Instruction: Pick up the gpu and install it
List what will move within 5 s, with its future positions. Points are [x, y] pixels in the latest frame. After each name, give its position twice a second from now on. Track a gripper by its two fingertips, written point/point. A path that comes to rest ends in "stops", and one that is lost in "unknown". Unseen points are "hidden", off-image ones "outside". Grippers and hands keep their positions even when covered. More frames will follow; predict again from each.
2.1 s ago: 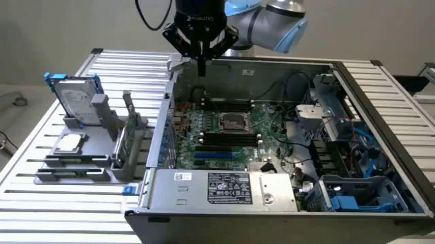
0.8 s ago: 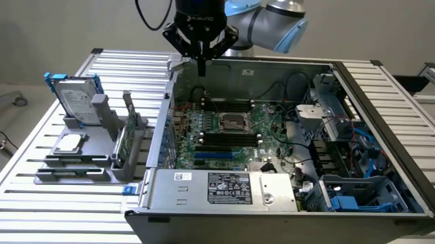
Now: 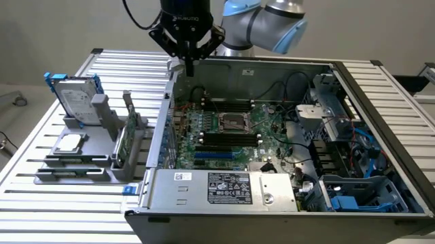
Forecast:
gripper: [190, 73]/[190, 73] [179, 74]/[179, 74] [167, 75]/[167, 75] [156, 76]/[156, 76] [145, 77]/[144, 77] [135, 78]/[134, 78] [129, 80]/[129, 80] [127, 81]/[127, 81] [126, 82]/[126, 82] [124, 83]/[124, 83] [122, 84]/[122, 84]

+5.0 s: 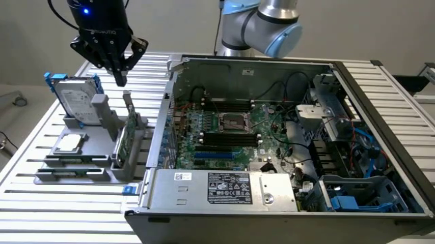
gripper: [122, 84]/[122, 84] [122, 84]/[122, 84] [122, 84]/[122, 84] [124, 84]/[120, 84] [129, 86]/[115, 85] [129, 90]/[115, 89] [127, 95]/[114, 94] [126, 100]/[112, 99] [125, 104]/[111, 104] [123, 108]/[110, 108] [122, 111]/[108, 111]

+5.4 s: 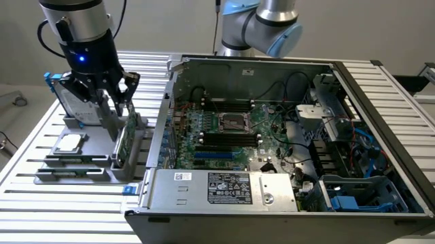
gripper: [120, 114]/[107, 114] [121, 117]/[108, 117] [123, 119]/[110, 120] [124, 122]/[111, 123] [125, 125]/[113, 125] [127, 127]/[115, 128] [129, 130]/[117, 130] [128, 132]/[116, 132] stops

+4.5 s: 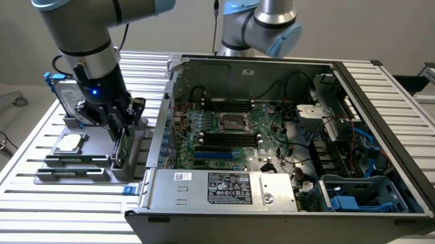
green graphics card: [124, 136] [124, 136] [124, 137] [124, 137] [124, 137] [123, 136] [122, 134] [121, 130] [119, 126] [119, 123] [119, 120]
gripper: [129, 133]/[117, 134] [129, 133]/[117, 134] [129, 134]/[118, 134] [127, 134]/[120, 134] [127, 134]/[120, 134] [127, 133]/[119, 133] [125, 129]/[118, 129] [124, 124]/[116, 124] [122, 119]/[114, 119] [120, 114]/[112, 115] [120, 111]/[112, 111]

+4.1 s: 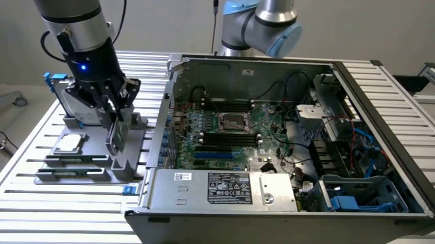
green graphics card: [119, 125] [119, 122] [119, 119] [119, 117] [120, 114] [120, 109] [121, 102] [122, 95] [122, 88] [130, 83] [141, 82]
gripper: [121, 118]/[114, 118] [120, 114]/[112, 114] [120, 110]/[112, 110] [120, 107]/[112, 107] [122, 104]/[113, 104] [124, 101]/[115, 102] [122, 95]/[113, 95] [120, 86]/[111, 86] [124, 76]/[114, 76] [134, 70]/[124, 70] [146, 69]/[136, 69]

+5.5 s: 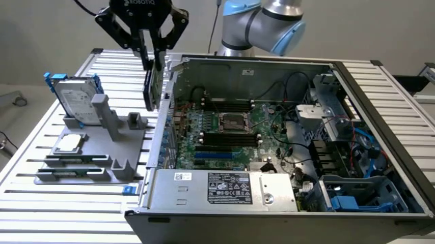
green graphics card: [154, 81] [166, 82] [179, 83] [192, 84] [202, 87] [211, 91] [219, 96] [227, 99] [232, 102] stops
gripper: [158, 67]/[149, 67] [171, 66]/[161, 66] [184, 67]/[174, 67] [196, 69]/[187, 69] [208, 73]/[199, 73] [215, 77]/[206, 77] [222, 81]/[214, 81] [232, 85]/[223, 85] [235, 87]/[227, 87] stops

